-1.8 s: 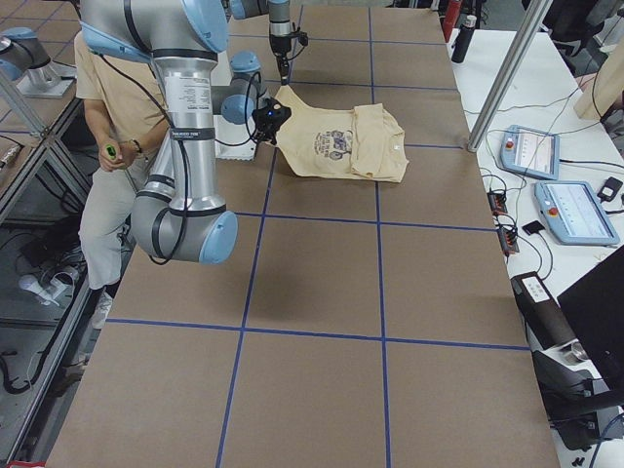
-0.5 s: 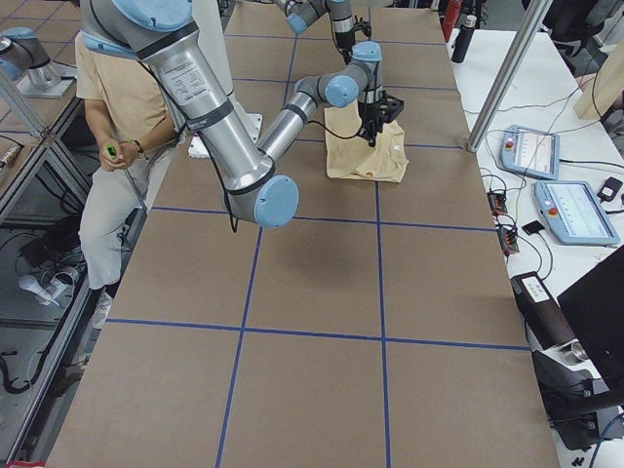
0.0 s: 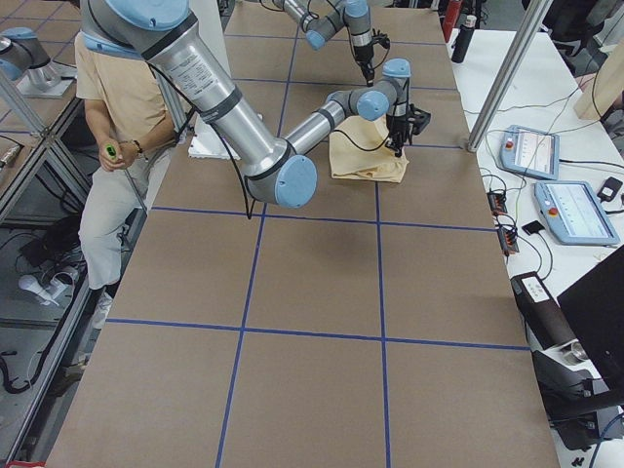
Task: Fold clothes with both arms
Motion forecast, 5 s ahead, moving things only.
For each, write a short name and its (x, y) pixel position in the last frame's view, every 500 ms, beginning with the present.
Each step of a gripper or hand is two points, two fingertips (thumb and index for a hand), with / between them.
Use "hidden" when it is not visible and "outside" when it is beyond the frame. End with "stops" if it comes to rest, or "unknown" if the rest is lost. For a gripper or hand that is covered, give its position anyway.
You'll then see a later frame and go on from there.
hand on the left: (117, 156)/(113, 163) (117, 156)/(113, 163) (117, 156)/(113, 163) (118, 156)/(113, 163) (105, 149)/(102, 156) outside outside outside outside outside outside
robot's left gripper: (370, 88)/(370, 88) (379, 97)/(379, 97) (384, 101)/(384, 102) (388, 99)/(388, 100) (391, 95)/(392, 97) (394, 88)/(396, 90) stops
robot's right gripper: (398, 156)/(398, 157) (406, 167)/(406, 167) (409, 169)/(409, 169) (409, 168)/(409, 168) (412, 166)/(407, 173) (406, 158)/(396, 170) (366, 157)/(354, 170) (345, 163)/(333, 175) stops

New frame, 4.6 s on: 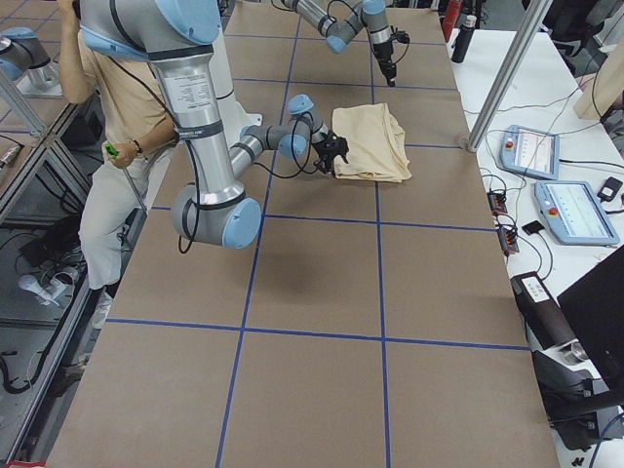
pale yellow T-shirt: (371, 143) (371, 143) (371, 143) (371, 142) (341, 150) (314, 157) stops
hand on the left: outside outside outside (100, 50)/(95, 42) (100, 51)/(93, 44) (100, 53)/(93, 47) (109, 57)/(109, 56) (116, 60)/(122, 63) (114, 59)/(120, 61) (112, 57)/(118, 59) (110, 56)/(116, 58)
robot's left gripper: (390, 86)/(393, 87) (390, 86)/(393, 87) (390, 86)/(392, 88) (390, 86)/(392, 87) (390, 84)/(392, 85) (382, 84)/(384, 85) (354, 95)/(358, 96) (329, 107)/(333, 110) (317, 113)/(322, 117) stops
robot's right gripper: (346, 164)/(335, 175) (346, 167)/(335, 177) (342, 171)/(339, 174) (339, 166)/(339, 166) (294, 151)/(294, 151) (258, 141)/(252, 147) (280, 118)/(263, 133) (309, 117)/(292, 133) (336, 123)/(321, 140) (345, 131)/(329, 148) (346, 134)/(331, 151)

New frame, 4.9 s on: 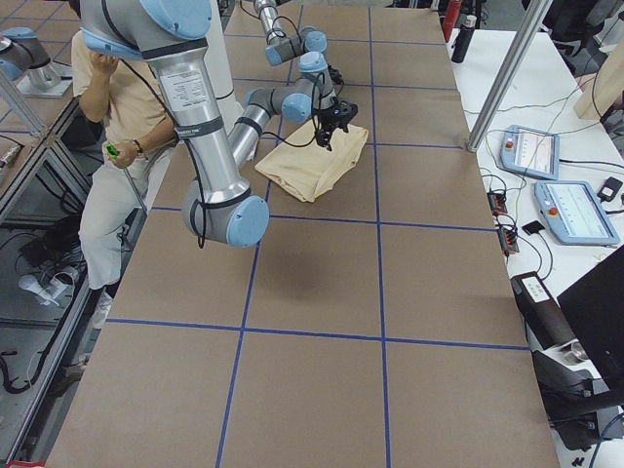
pale yellow T-shirt: (314, 157) (320, 152) (325, 148) (332, 143) (342, 140) (349, 137) stops
hand on the left: (110, 56)/(116, 58) (109, 56)/(114, 58) (107, 56)/(112, 58) (105, 55)/(108, 56) (101, 52)/(99, 48) (98, 50)/(92, 44) (98, 51)/(92, 44) (100, 59)/(94, 54) (110, 104)/(107, 106) (121, 149)/(120, 159) (120, 149)/(119, 159)
robot's left gripper: (315, 116)/(320, 120) (318, 118)/(318, 118) (333, 111)/(333, 111) (369, 108)/(369, 108) (391, 108)/(391, 108) (391, 102)/(394, 104) (385, 95)/(388, 97) stops
robot's right gripper: (346, 134)/(330, 150) (346, 135)/(331, 151) (346, 137)/(331, 153) (346, 135)/(330, 152) (335, 131)/(320, 147) (313, 132)/(295, 145) (308, 140)/(288, 150) (310, 140)/(291, 149) (310, 142)/(291, 151) (307, 145)/(295, 150) (302, 148)/(301, 148)

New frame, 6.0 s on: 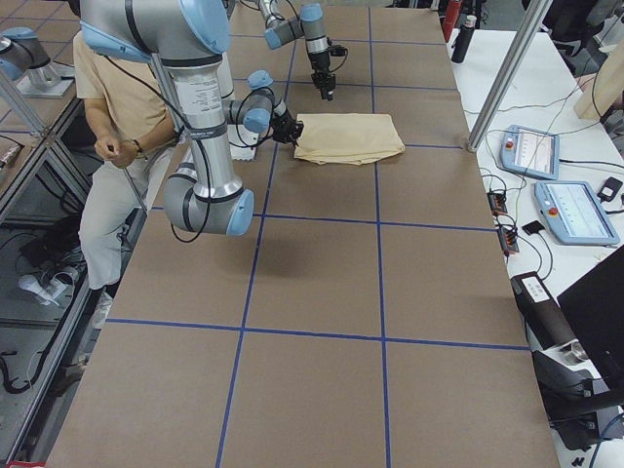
pale yellow T-shirt: (348, 138) (347, 138) (346, 138) (346, 138) (345, 138) (337, 136) (323, 132) (331, 133) (338, 135) (344, 136) (344, 136)
robot's left gripper: (326, 100)/(331, 101) (303, 111)/(309, 113) (297, 115)/(303, 117) (296, 115)/(302, 117) (298, 117)/(300, 117) (293, 110)/(293, 110) (288, 80)/(288, 80) (331, 83)/(331, 83) (355, 97)/(355, 97) (369, 95)/(373, 95) (378, 76)/(389, 76)
robot's right gripper: (297, 146)/(296, 147) (296, 147)/(295, 147) (295, 147)/(294, 147) (295, 147)/(294, 147) (294, 147)/(294, 147) (292, 143)/(291, 143) (282, 124)/(281, 124) (327, 116)/(326, 116) (365, 125)/(364, 125) (384, 127)/(375, 132) (426, 137)/(407, 151)

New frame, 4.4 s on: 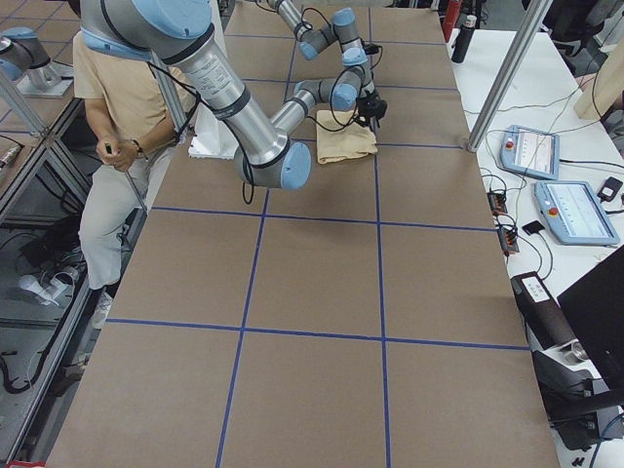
hand on the right: (109, 151)/(103, 160) (111, 153)/(105, 162) (112, 154)/(106, 163) (113, 155)/(107, 165) outside outside (121, 160)/(117, 171) (118, 159)/(116, 171) (119, 160)/(117, 172) (120, 166)/(121, 179) (122, 172)/(126, 186)
robot's left gripper: (365, 99)/(366, 99) (378, 81)/(388, 80) (378, 56)/(382, 61) (376, 21)/(371, 29) outside/(356, 7) outside/(349, 0) stops
robot's right gripper: (376, 129)/(373, 130) (419, 129)/(400, 141) (434, 181)/(424, 198) (426, 246)/(429, 272) (393, 302)/(400, 336) (373, 317)/(379, 352) (372, 319)/(378, 355) (366, 325)/(371, 361) (363, 327)/(367, 363) (362, 324)/(366, 360) (364, 319)/(369, 355)

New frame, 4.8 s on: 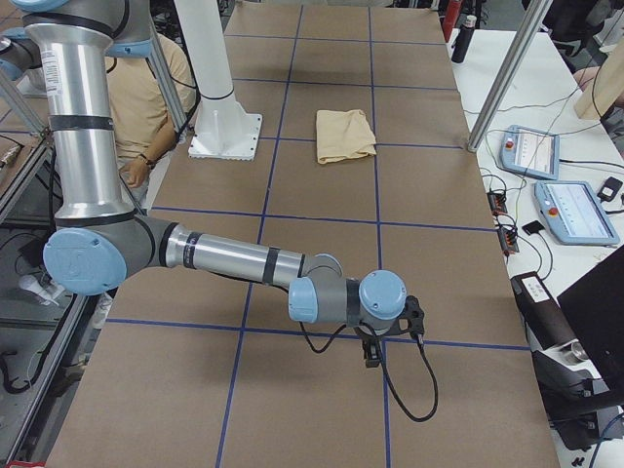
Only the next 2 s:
robot's right gripper: (363, 320)/(368, 356) (364, 319)/(369, 355) (366, 314)/(372, 350) (369, 306)/(375, 342) (367, 307)/(374, 342)

